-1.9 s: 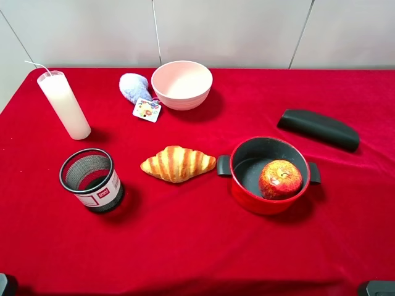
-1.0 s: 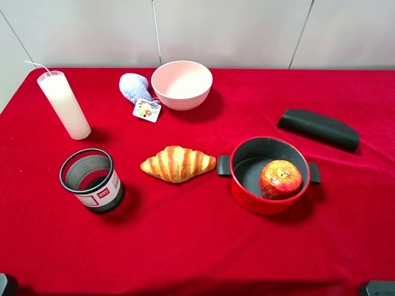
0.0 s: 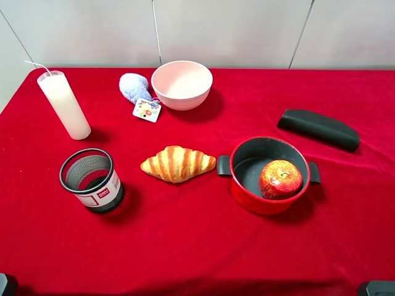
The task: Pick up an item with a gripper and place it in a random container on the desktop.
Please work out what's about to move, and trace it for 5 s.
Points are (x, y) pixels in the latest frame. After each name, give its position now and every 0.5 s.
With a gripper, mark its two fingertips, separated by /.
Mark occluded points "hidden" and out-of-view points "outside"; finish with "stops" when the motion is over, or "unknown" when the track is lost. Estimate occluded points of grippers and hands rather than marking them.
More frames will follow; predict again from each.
black robot gripper: outside outside outside outside (16, 91)/(1, 93) (33, 77)/(10, 84) (47, 67)/(15, 64) (68, 77)/(18, 67) (75, 92)/(28, 82) (82, 105)/(38, 96) (81, 107)/(41, 97)

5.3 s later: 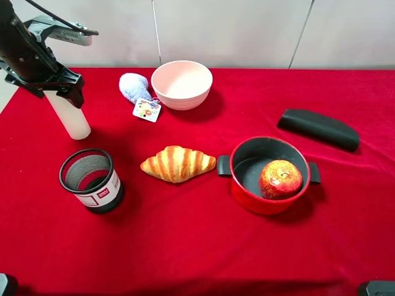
white candle: (64, 105) (64, 105) (64, 105) (63, 102) (57, 86) (55, 74) (63, 70) (88, 80) (87, 83) (85, 98) (81, 119)
black robot gripper: (80, 107)/(42, 98) (74, 106)/(48, 100) (73, 105)/(48, 100) (72, 102)/(46, 96) (66, 84)/(38, 79) (64, 70)/(34, 65) (68, 63)/(38, 58) (93, 74)/(64, 65) (92, 77)/(63, 67) (90, 91)/(63, 81) (86, 114)/(61, 104)

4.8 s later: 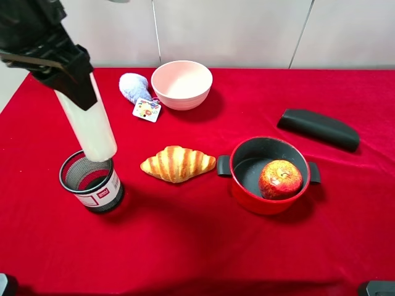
white candle: (85, 115) (78, 123) (71, 132) (67, 137) (71, 133) (76, 143) (78, 154) (78, 158) (78, 158) (85, 159) (90, 161)
black robot gripper: (90, 108)/(64, 97) (81, 121)/(58, 111) (73, 135)/(52, 126) (69, 143)/(50, 135) (73, 140)/(53, 133) (78, 149)/(59, 143) (80, 163)/(63, 156) (81, 167)/(64, 159) (81, 167)/(64, 160) (86, 166)/(62, 162) (90, 165)/(60, 164)

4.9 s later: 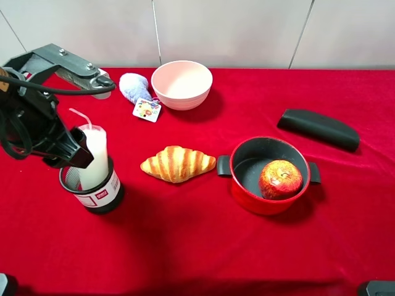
white candle: (92, 160) (82, 164) (76, 166) stops
black robot gripper: (90, 165)/(60, 164) (90, 164)/(60, 164) (91, 163)/(60, 164) (78, 146)/(45, 147) (48, 133)/(12, 133) outside outside outside outside outside outside

